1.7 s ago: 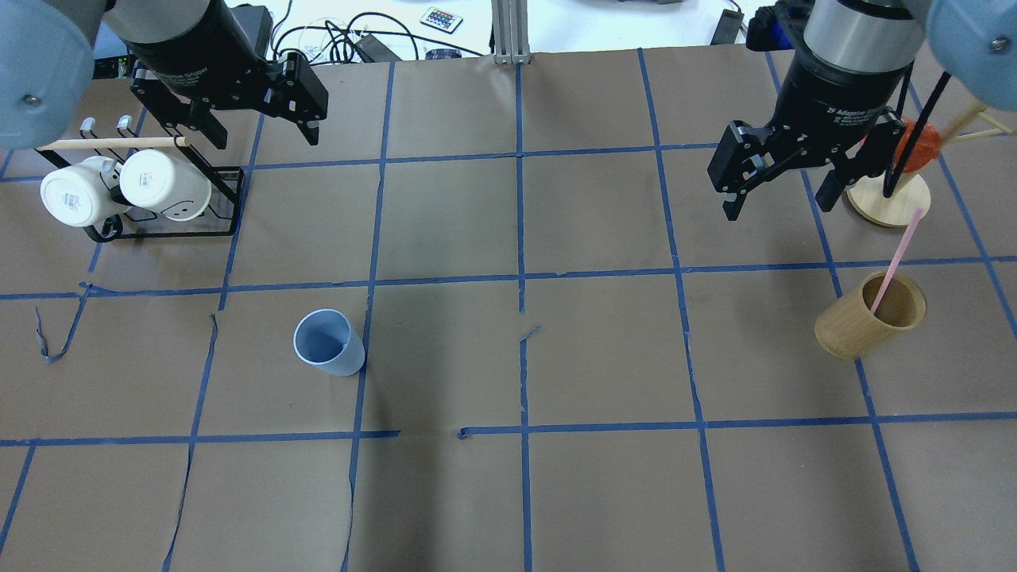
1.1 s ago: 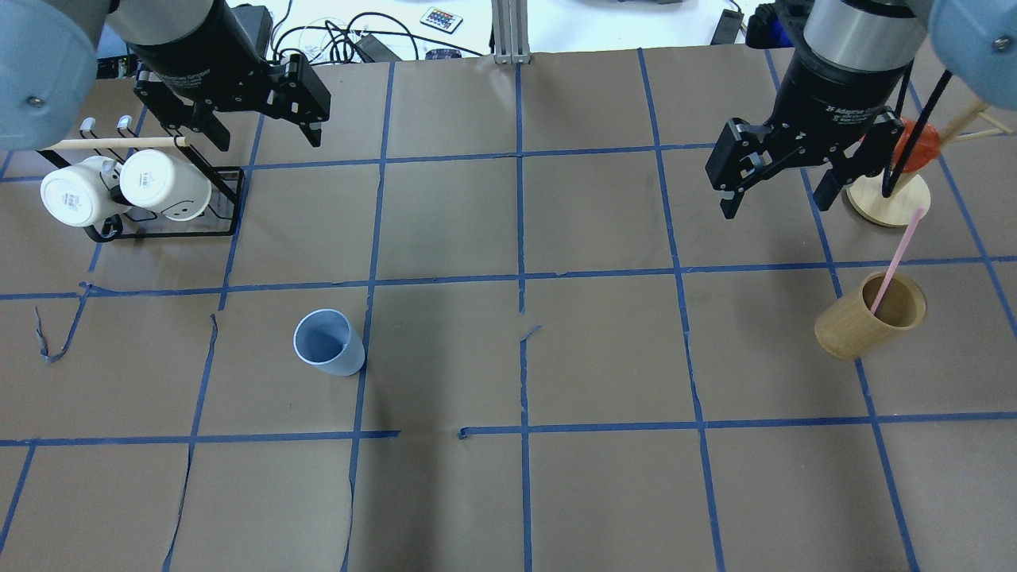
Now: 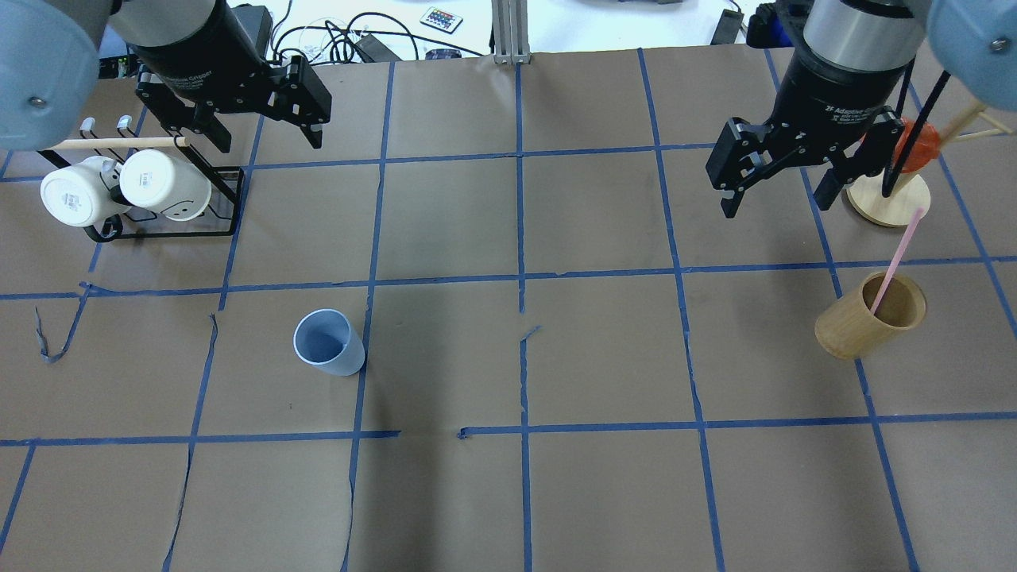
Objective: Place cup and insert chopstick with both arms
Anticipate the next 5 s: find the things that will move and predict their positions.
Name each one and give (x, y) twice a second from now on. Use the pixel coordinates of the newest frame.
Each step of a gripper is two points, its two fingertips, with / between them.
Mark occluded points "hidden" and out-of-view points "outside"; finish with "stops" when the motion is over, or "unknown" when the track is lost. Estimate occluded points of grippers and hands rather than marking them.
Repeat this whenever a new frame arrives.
light blue cup: (329, 343) (329, 343) (329, 343) (329, 343) (329, 343) (329, 343) (329, 343) (329, 343) (367, 321) (408, 298) (464, 284)
pink chopstick: (890, 275) (890, 275) (890, 275) (890, 275) (890, 275) (890, 275) (890, 275) (890, 275) (895, 270) (901, 265) (913, 255)
robot's left gripper: (232, 146)/(316, 142) (232, 149)/(316, 144) (234, 148)/(318, 144) (231, 165)/(314, 163) (235, 211)/(313, 212) (228, 273)/(296, 267) (252, 313)/(314, 305) (266, 347)/(325, 340) (298, 341)/(314, 339) (335, 291)/(338, 290) (446, 289)/(450, 288)
robot's right gripper: (729, 212)/(814, 206) (737, 208)/(822, 200) (801, 182)/(893, 167) (889, 173)/(980, 173) (894, 208)/(978, 215) (874, 225)/(949, 230) (881, 227)/(931, 232) (880, 224)/(934, 229) (886, 224)/(908, 227) (901, 220)/(908, 221) (936, 184)/(944, 184)

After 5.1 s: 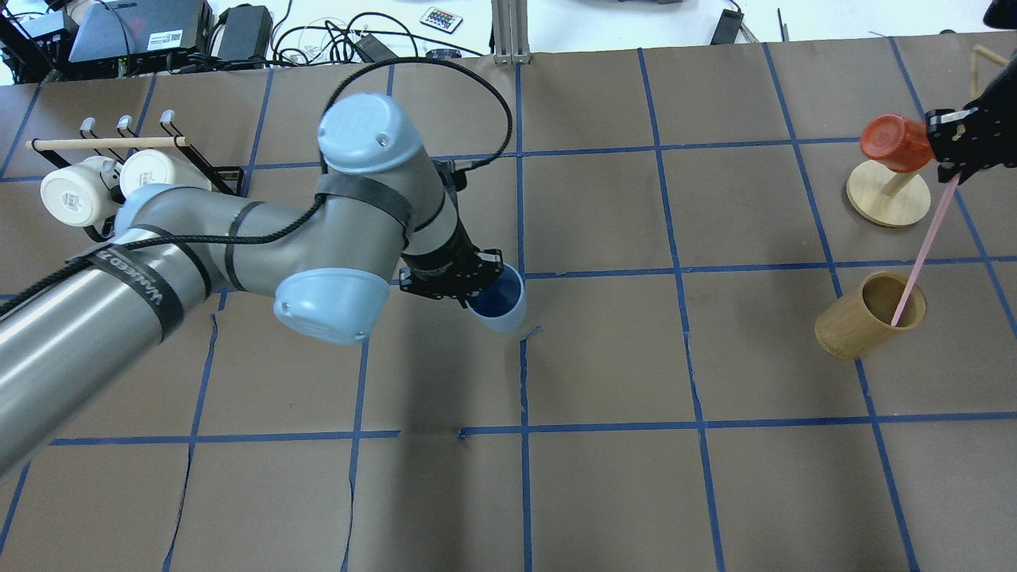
light blue cup: (497, 299) (504, 313) (511, 328) (516, 340) stops
pink chopstick: (926, 246) (899, 223) (872, 199) (842, 179) (791, 177) (702, 187) (612, 197) (556, 211) (532, 228) hidden hidden
robot's left gripper: (464, 297)/(467, 296) (508, 320)/(511, 320) (486, 335)/(489, 335) (485, 337)/(490, 337) (451, 308)/(507, 303) (395, 245)/(465, 244) (292, 202)/(367, 200) (260, 176)/(341, 175) (256, 176)/(339, 175) (255, 179)/(339, 178) (251, 185)/(336, 184)
robot's right gripper: (945, 175)/(953, 176) (988, 112)/(997, 113) (914, 92)/(922, 93) (875, 96)/(883, 98) (817, 96)/(825, 97) (732, 90)/(740, 91) (641, 123)/(649, 124) (539, 147)/(547, 149) (528, 182)/(536, 184) (522, 201)/(529, 203) (526, 224)/(533, 226)

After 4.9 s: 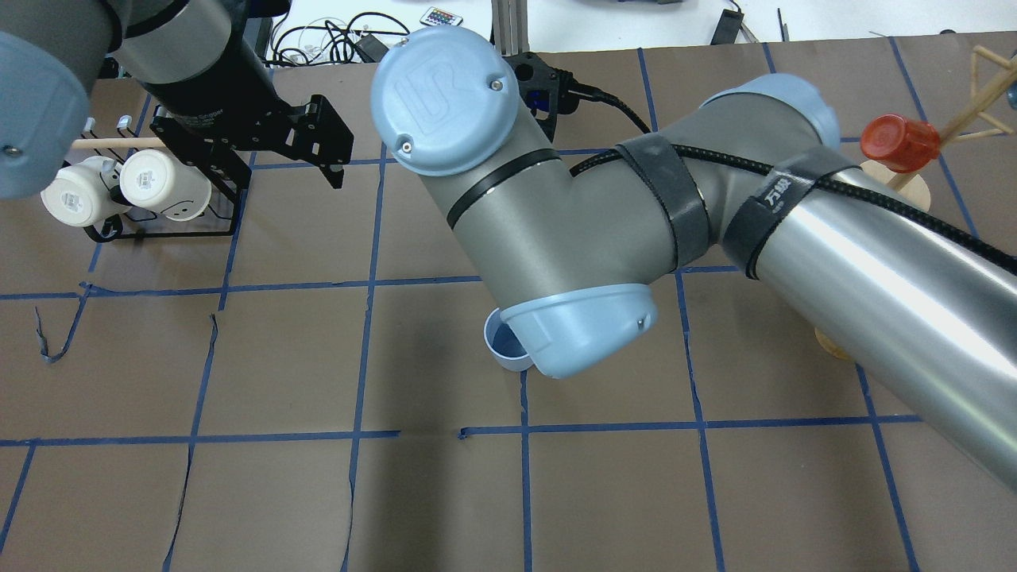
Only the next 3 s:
robot's left gripper: (252, 185)/(337, 183) (248, 189)/(333, 188) (238, 185)/(324, 182) (234, 182)/(320, 179) (222, 177)/(308, 173) stops
robot's right gripper: (526, 222)/(533, 224) (514, 228)/(542, 235) (509, 184)/(585, 202) (611, 156)/(692, 161) (716, 182)/(800, 183) (753, 210)/(841, 209) (732, 207)/(818, 211)

